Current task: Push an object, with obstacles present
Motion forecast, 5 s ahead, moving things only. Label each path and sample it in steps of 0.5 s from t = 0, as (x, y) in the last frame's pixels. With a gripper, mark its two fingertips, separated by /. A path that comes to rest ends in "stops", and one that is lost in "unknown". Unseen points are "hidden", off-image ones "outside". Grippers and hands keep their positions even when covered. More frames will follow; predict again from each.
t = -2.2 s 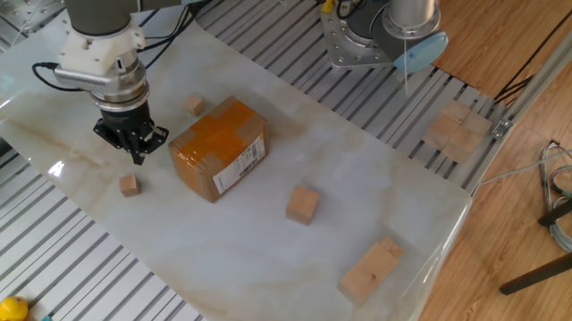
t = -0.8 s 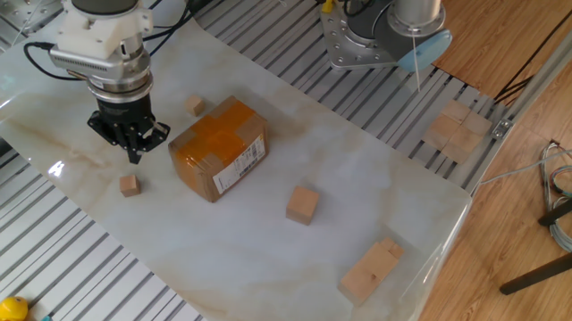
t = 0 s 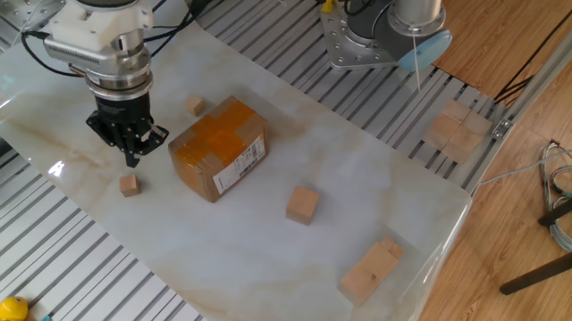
gripper: (134, 163)/(134, 163) (121, 183)/(120, 182) (118, 196)/(117, 196) (116, 201)/(115, 201) (118, 202)/(117, 201) (118, 196)/(118, 196) (118, 191)/(118, 190) (123, 179)/(122, 179) (123, 186)/(122, 186) (121, 197)/(120, 197) (121, 199)/(121, 199)

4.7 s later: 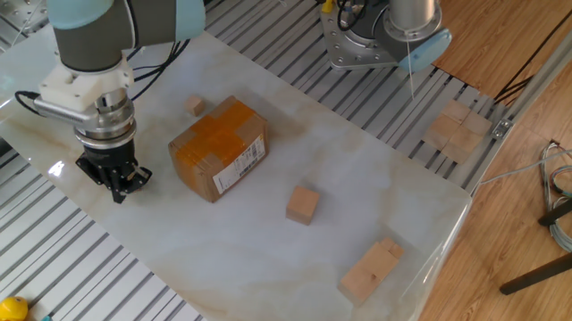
small wooden cube: (130, 182) (131, 181) (135, 175) (141, 160) (146, 151) (146, 151) (146, 151) (146, 151) (148, 147) (152, 140) (156, 134)
gripper: (121, 199)/(120, 199) (123, 197)/(122, 197) (125, 184)/(125, 184) (131, 165)/(130, 165) (134, 158)/(133, 158) (126, 168)/(125, 167) (120, 173)/(120, 173) (129, 171)/(129, 171) (136, 162)/(135, 162) (143, 151)/(143, 151) (150, 143)/(150, 143)

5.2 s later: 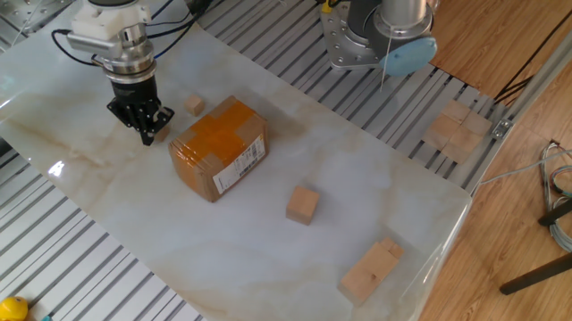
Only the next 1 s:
gripper: (149, 143)/(149, 143) (147, 139)/(146, 139) (139, 133)/(138, 133)

